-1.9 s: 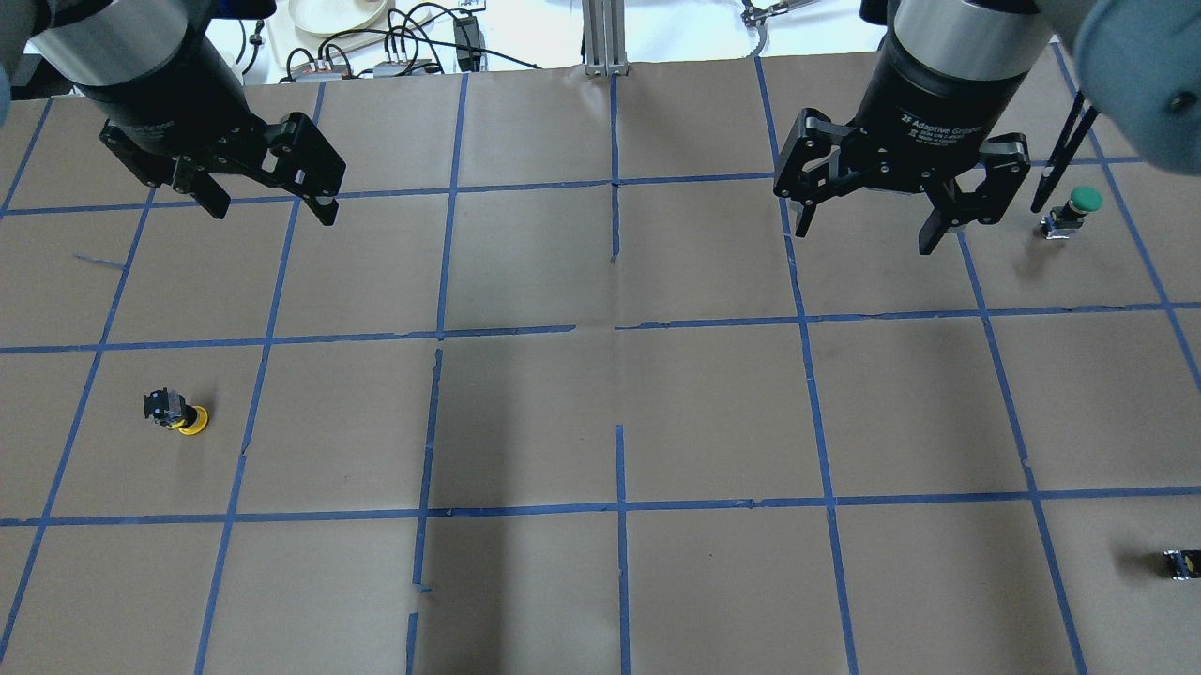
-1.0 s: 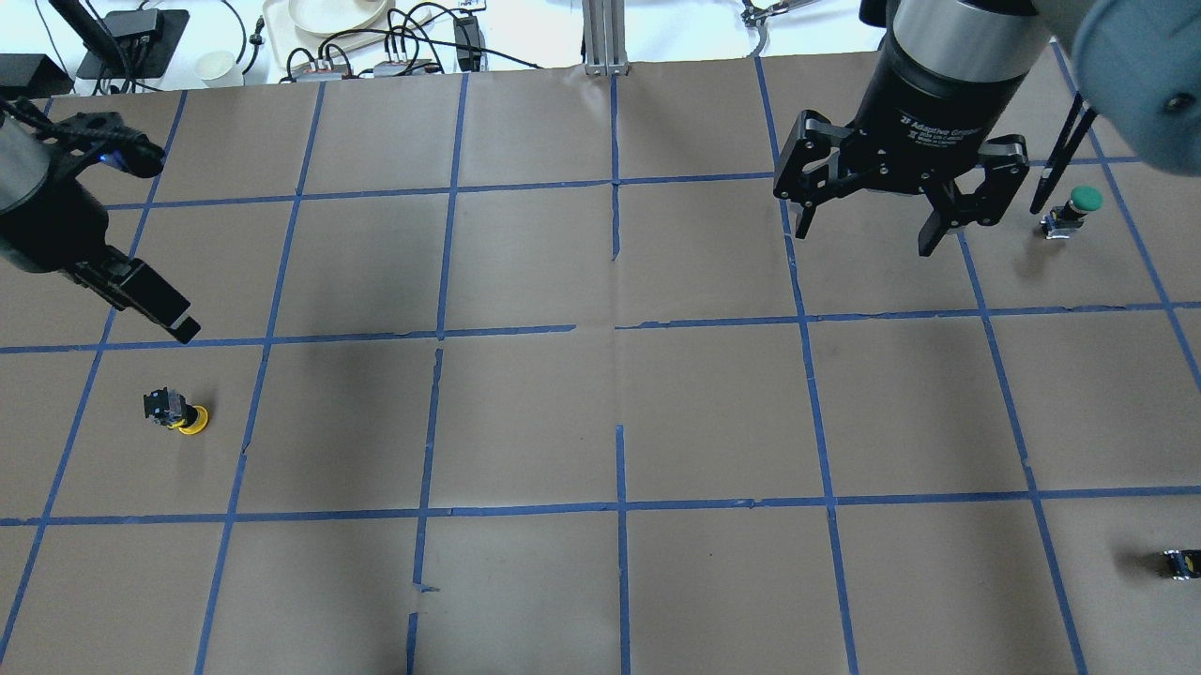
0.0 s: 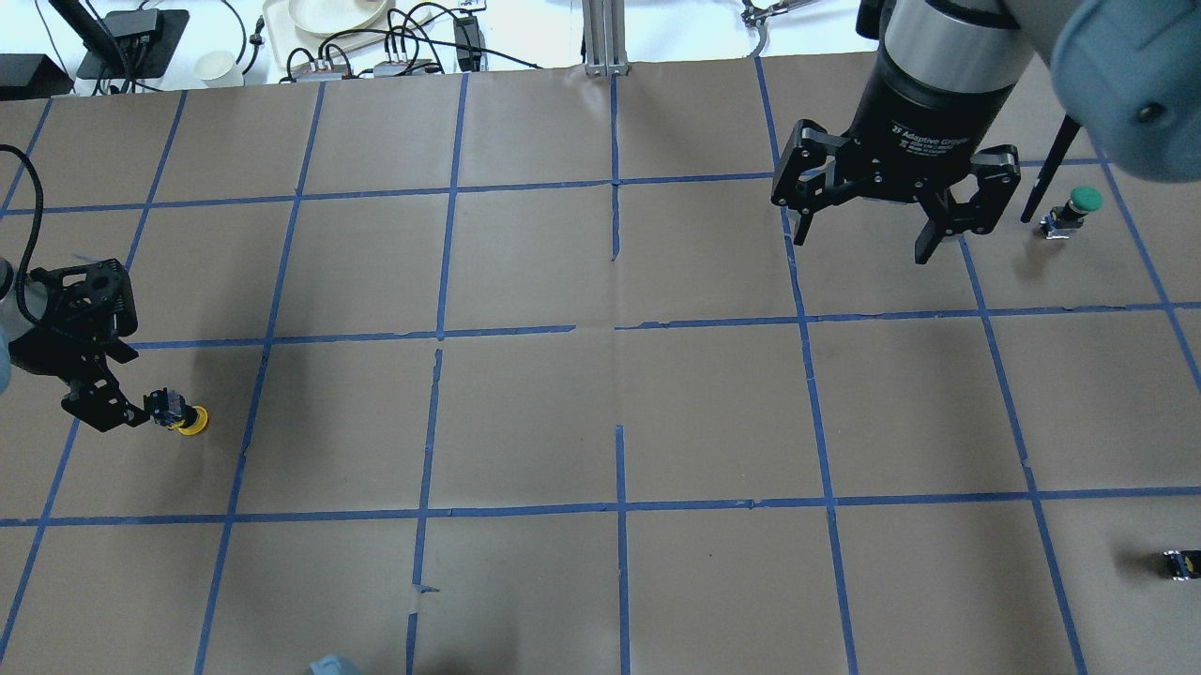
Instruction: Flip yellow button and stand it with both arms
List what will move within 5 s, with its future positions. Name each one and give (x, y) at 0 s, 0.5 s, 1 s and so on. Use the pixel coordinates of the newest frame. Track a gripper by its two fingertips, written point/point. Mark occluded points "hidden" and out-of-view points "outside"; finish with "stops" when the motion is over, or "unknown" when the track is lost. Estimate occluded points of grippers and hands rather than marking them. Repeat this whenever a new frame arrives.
yellow push button: (176, 412) (176, 412) (176, 412) (176, 412) (199, 405) (254, 385) (368, 308) (501, 211) (570, 127) (579, 111) (580, 97)
robot's left gripper: (130, 359)/(142, 416) (141, 366)/(147, 424) (154, 373)/(156, 431) (161, 382)/(164, 426) (162, 388)/(164, 413) (218, 370)/(226, 392) (360, 298)/(368, 302) (510, 199)/(515, 180) (557, 136)/(557, 108) (563, 129)/(562, 100) (563, 110)/(561, 79)
robot's right gripper: (806, 240)/(917, 257) (806, 243)/(918, 259) (807, 264)/(916, 281) (810, 266)/(920, 284) (812, 268)/(923, 285) (811, 266)/(921, 283) (780, 227)/(877, 278) (763, 122)/(822, 222) (728, 67)/(771, 195) (689, 30)/(722, 161) (639, 37)/(670, 161)

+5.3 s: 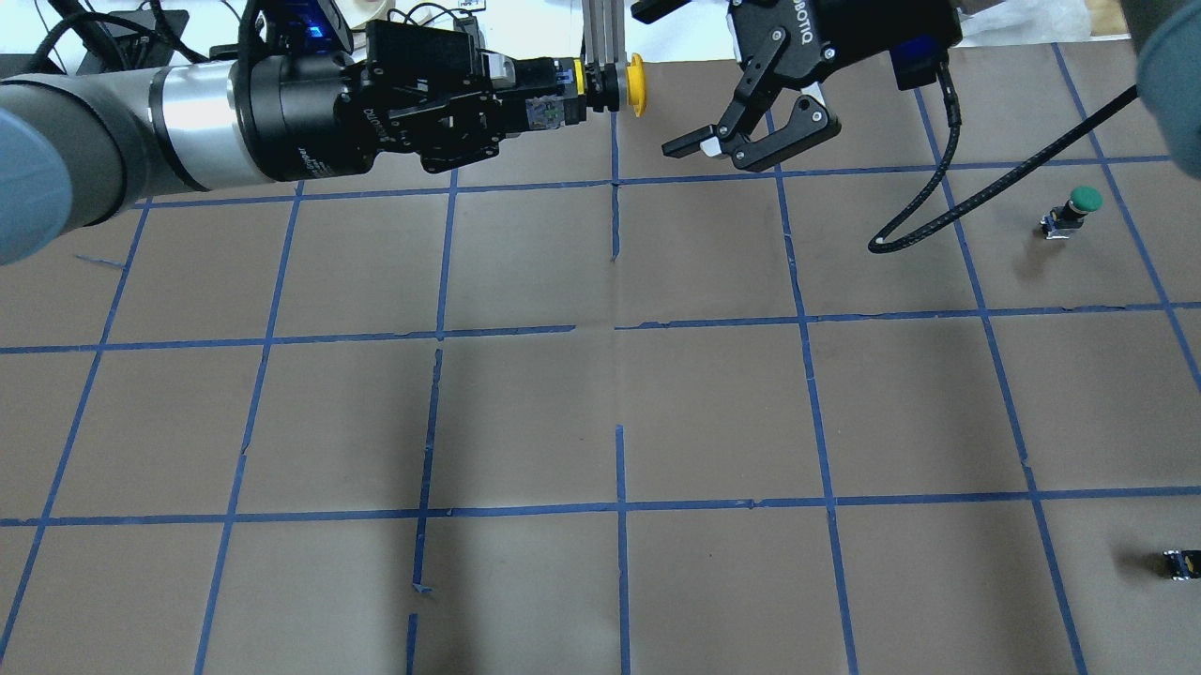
yellow push button: (580, 90) (580, 90) (580, 90) (580, 86) (602, 73) (669, 82) (818, 150) (924, 211) (1006, 267) (1098, 308) (1133, 325)
robot's left gripper: (563, 108)/(561, 77) (563, 108)/(561, 76) (563, 106)/(561, 75) (564, 105)/(562, 73) (573, 119)/(571, 79) (571, 139)/(567, 61) (556, 190)/(569, 123) (506, 217)/(545, 162) (431, 208)/(494, 167) (409, 195)/(482, 160) (407, 192)/(481, 157)
robot's right gripper: (636, 30)/(664, 154) (626, 17)/(653, 144) (622, 27)/(645, 140) (617, 61)/(629, 118) (619, 60)/(631, 117) (699, 33)/(708, 88) (837, 90)/(861, 132) (927, 181)/(964, 190) (1003, 240)/(1031, 226) (1108, 302)/(1124, 276) (1151, 332)/(1162, 302)

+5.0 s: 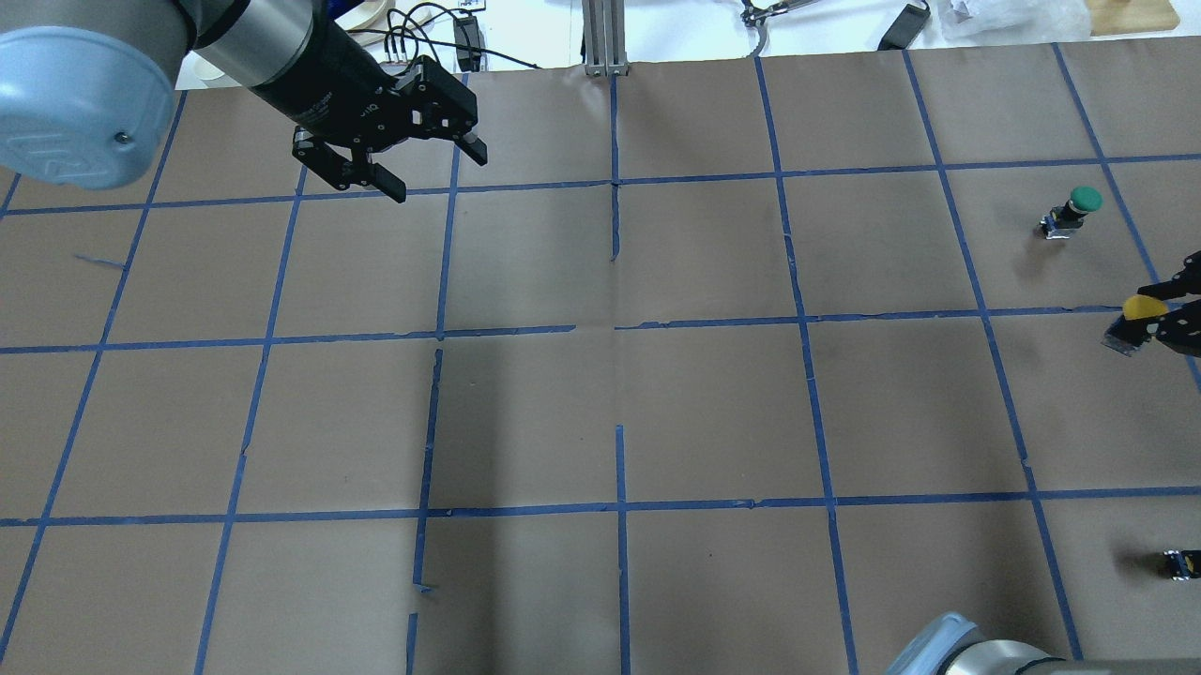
yellow push button: (1133, 324) (1129, 340) (1124, 356) (1120, 368) stops
robot's left gripper: (407, 192)/(481, 157) (373, 196)/(452, 169) (311, 189)/(401, 173) (266, 192)/(362, 184) stops
robot's right gripper: (1152, 332)/(1163, 302) (1139, 337)/(1149, 308) (1146, 355)/(1157, 327) (1139, 362)/(1150, 334) (1161, 366)/(1193, 315) outside (1137, 246)/outside (1012, 214)/(1126, 237) (906, 261)/(1022, 290) (909, 269)/(1027, 297) (873, 279)/(990, 299)

